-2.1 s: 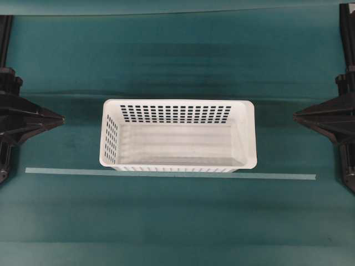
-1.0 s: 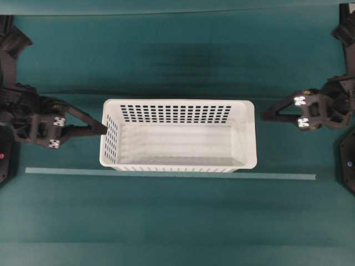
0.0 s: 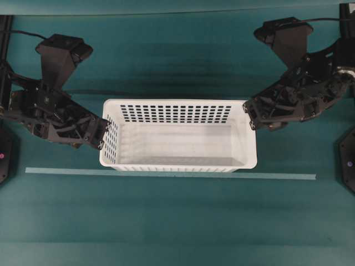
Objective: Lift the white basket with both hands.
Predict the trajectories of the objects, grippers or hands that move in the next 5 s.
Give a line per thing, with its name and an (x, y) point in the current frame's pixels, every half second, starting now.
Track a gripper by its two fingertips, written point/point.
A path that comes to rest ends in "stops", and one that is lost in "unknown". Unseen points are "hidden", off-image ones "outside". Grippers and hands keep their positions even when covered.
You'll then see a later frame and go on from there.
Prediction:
white perforated basket: (178, 135) (178, 135) (178, 135) (178, 135) (178, 135) (179, 136) (179, 132) (179, 124) (181, 115) (181, 103) (180, 92)
robot's left gripper: (99, 136)/(99, 136) (88, 127)/(111, 133) (92, 129)/(128, 135) (95, 131)/(130, 136) (94, 136)/(128, 139) (118, 137)/(120, 138) (114, 135)/(117, 135) (110, 129)/(113, 130) (101, 120)/(103, 120) (90, 107)/(93, 107) (79, 94)/(83, 95)
robot's right gripper: (255, 125)/(275, 119) (238, 118)/(275, 117) (235, 123)/(271, 124) (228, 135)/(264, 135) (232, 140)/(265, 141) (238, 143)/(246, 143) (237, 140)/(246, 141) (245, 132)/(255, 133) (251, 122)/(262, 123) (261, 111)/(272, 112) (264, 101)/(276, 102)

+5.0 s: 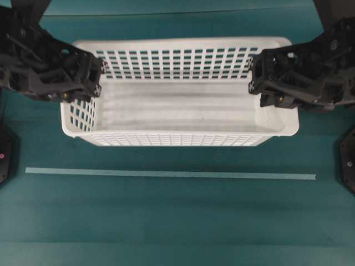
white perforated basket: (180, 93) (182, 88) (183, 93) (182, 109) (178, 122) (176, 129) (177, 134) (177, 136) (177, 136) (179, 136) (181, 137)
robot's left gripper: (80, 95)/(83, 96) (80, 88)/(84, 89) (80, 92)/(83, 92) (92, 112)/(94, 112) (98, 125)/(99, 125) (104, 130)/(105, 130) (107, 133)/(109, 134) (106, 136)/(107, 137) (115, 133)/(116, 133) (114, 133)/(124, 134) (104, 132)/(135, 135)
robot's right gripper: (263, 102)/(275, 103) (269, 98)/(281, 99) (269, 103)/(281, 104) (258, 119)/(269, 120) (244, 131)/(254, 132) (242, 142)/(251, 142) (239, 147)/(248, 147) (238, 146)/(246, 146) (238, 151)/(247, 151) (237, 150)/(246, 150) (225, 149)/(259, 149)

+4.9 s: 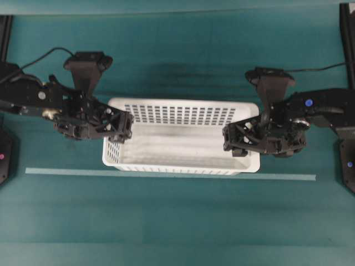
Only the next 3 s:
robot's left gripper: (104, 132)/(135, 135) (104, 129)/(136, 132) (101, 116)/(130, 117) (96, 102)/(116, 105) (89, 88)/(100, 99) (76, 70)/(75, 99) (43, 63)/(33, 102)
robot's right gripper: (230, 151)/(260, 151) (222, 141)/(256, 142) (233, 122)/(265, 125) (229, 98)/(251, 93) (234, 93)/(247, 72) (253, 99)/(259, 62) (293, 106)/(293, 56)

